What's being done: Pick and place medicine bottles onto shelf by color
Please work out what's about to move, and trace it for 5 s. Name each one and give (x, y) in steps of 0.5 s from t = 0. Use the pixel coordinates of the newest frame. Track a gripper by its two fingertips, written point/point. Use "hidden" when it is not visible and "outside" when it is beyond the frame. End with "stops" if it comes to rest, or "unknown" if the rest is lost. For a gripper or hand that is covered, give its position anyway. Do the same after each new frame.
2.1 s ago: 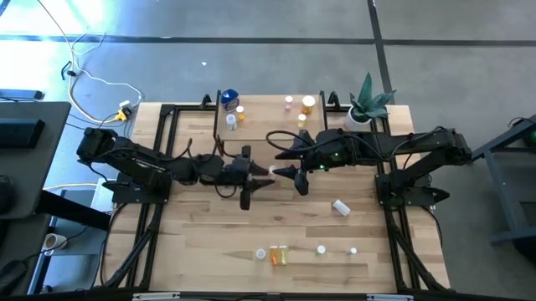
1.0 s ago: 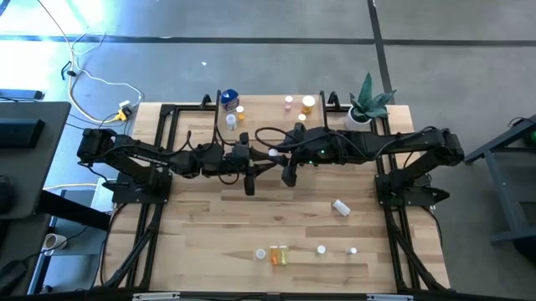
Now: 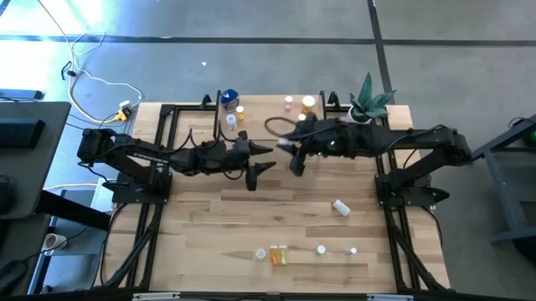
pink bottle with white cap: (283, 145) (309, 121) (320, 117) (316, 123) (314, 126) stops
robot's left gripper: (273, 151)/(276, 163) (271, 141)/(276, 153) (270, 136)/(275, 147) (269, 133)/(274, 144) (269, 134)/(274, 144) (268, 135)/(274, 146) (269, 136)/(273, 147) (263, 142)/(267, 154) (251, 155)/(254, 168) (248, 168)/(250, 181) (247, 179)/(248, 192)
robot's right gripper: (277, 144)/(279, 138) (306, 115)/(309, 109) (316, 116)/(319, 111) (309, 123)/(312, 119) (308, 126)/(311, 122) (309, 129)/(312, 123) (308, 128)/(314, 119) (310, 127)/(316, 119) (312, 155)/(319, 147) (326, 189)/(333, 182) (340, 214)/(347, 206)

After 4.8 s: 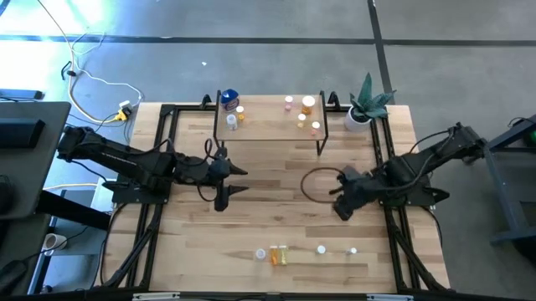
robot's left gripper: (248, 175)/(248, 188) (246, 184)/(247, 197) (245, 187)/(247, 199) (245, 188)/(247, 198) (245, 188)/(247, 198) (245, 188)/(247, 197) (245, 188)/(247, 197) (246, 179)/(249, 188) (248, 175)/(251, 185) stops
robot's right gripper: (334, 205)/(341, 198) (348, 222)/(354, 213) (363, 241)/(366, 229) (366, 255)/(368, 242) (358, 259)/(362, 247) (350, 257)/(355, 246) (346, 254)/(351, 244) (347, 250)/(349, 247) (344, 255)/(346, 252) (329, 250)/(332, 247) (315, 234)/(319, 231)

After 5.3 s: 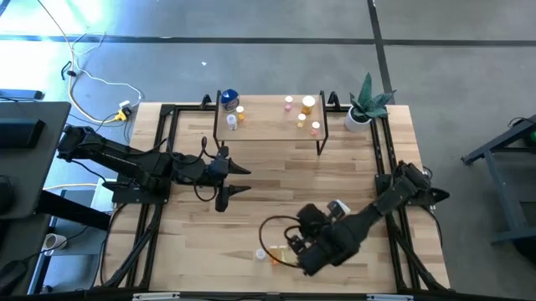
robot's left gripper: (251, 174)/(251, 188) (252, 173)/(252, 187) (254, 161)/(256, 175) (256, 151)/(257, 165) (256, 142)/(258, 155) (257, 144)/(258, 153) (258, 147)/(258, 152) (256, 143)/(257, 147) (254, 136)/(254, 141) (260, 135)/(260, 139) (261, 133)/(261, 137)
robot's right gripper: (303, 220)/(306, 218) (283, 196)/(285, 193) (271, 179)/(272, 175) (261, 169)/(262, 165) (255, 162)/(256, 158) (252, 161)/(254, 158) (252, 161)/(254, 157) (254, 161)/(257, 152) (267, 141)/(271, 130) (283, 114)/(288, 103) (290, 113)/(295, 103)

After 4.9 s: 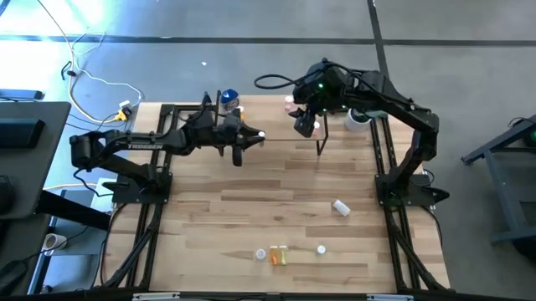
small brown vial with white cap: (261, 139) (250, 137) (255, 134) (254, 130) stops
robot's left gripper: (264, 134)/(265, 138) (252, 132)/(253, 135) (257, 128)/(259, 131) (256, 125)/(258, 128) (256, 126)/(257, 129) (256, 125)/(257, 129) (254, 122)/(256, 127) (253, 120)/(256, 127) (253, 116)/(256, 125) (249, 111)/(253, 120) (244, 122)/(244, 133)
robot's right gripper: (290, 114)/(294, 103) (292, 109)/(296, 99) (293, 108)/(298, 98) (295, 110)/(300, 100) (295, 110)/(300, 100) (295, 110)/(299, 100) (295, 110)/(299, 100) (295, 110)/(299, 100) (295, 110)/(299, 100) (295, 110)/(299, 100) (295, 124)/(300, 115)

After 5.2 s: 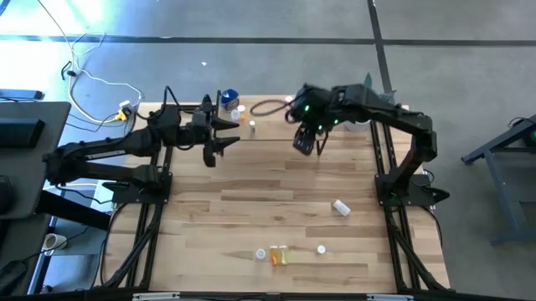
white bottle: (341, 207) (341, 207) (341, 207) (341, 207) (341, 207) (342, 207) (343, 207) (337, 209) (316, 207) hidden (249, 145)
robot's left gripper: (240, 125)/(240, 137) (222, 130)/(223, 142) (219, 137)/(221, 148) (220, 139)/(221, 150) (220, 138)/(221, 149) (219, 134)/(221, 145) (218, 130)/(221, 142) (218, 130)/(221, 142) (218, 130)/(221, 141) (217, 128)/(221, 138) (215, 123)/(219, 133)
robot's right gripper: (295, 138)/(299, 129) (295, 178)/(301, 169) (308, 208)/(315, 200) (328, 208)/(336, 201) (335, 205)/(342, 197) (336, 206)/(342, 198) (337, 210)/(343, 203) (330, 209)/(334, 205) (289, 200)/(293, 196) (263, 170)/(268, 165) (244, 140)/(248, 134)

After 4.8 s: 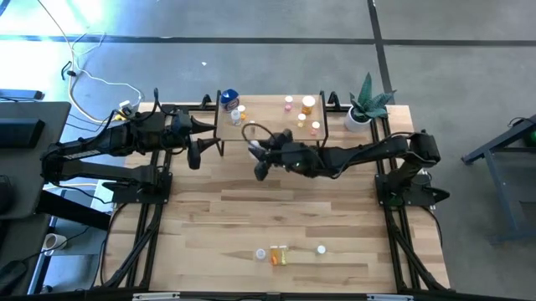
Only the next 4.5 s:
white bottle: (255, 150) (241, 139) (232, 136) (226, 134) (223, 135) (224, 132) (226, 131) stops
robot's left gripper: (217, 127)/(220, 138) (210, 116)/(215, 125) (204, 110)/(210, 120) stops
robot's right gripper: (250, 148)/(255, 143) (239, 132)/(243, 125) (225, 139)/(230, 132) (222, 132)/(228, 127) (219, 130)/(225, 125) (221, 130)/(226, 125) (223, 130)/(228, 125) (223, 131)/(232, 124) (221, 127)/(230, 120) (219, 124)/(228, 117)

